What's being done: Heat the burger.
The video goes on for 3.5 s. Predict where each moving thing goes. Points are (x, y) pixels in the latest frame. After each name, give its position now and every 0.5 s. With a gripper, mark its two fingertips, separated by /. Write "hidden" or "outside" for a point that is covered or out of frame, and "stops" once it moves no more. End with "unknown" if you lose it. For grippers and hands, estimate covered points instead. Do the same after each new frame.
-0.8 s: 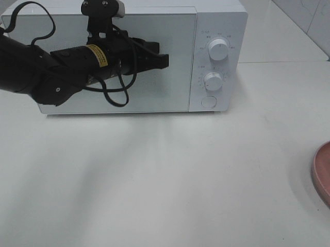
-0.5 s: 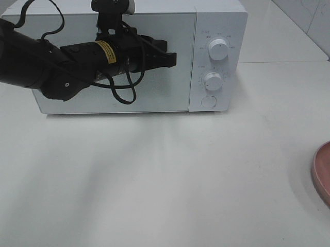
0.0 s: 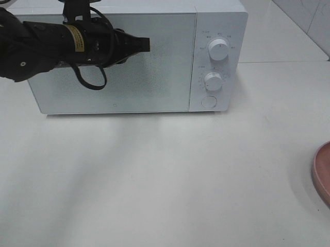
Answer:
black robot gripper: (149, 46)/(148, 43) (123, 78)/(124, 74) (106, 96)/(108, 92) (41, 90)/(44, 85) outside outside outside outside

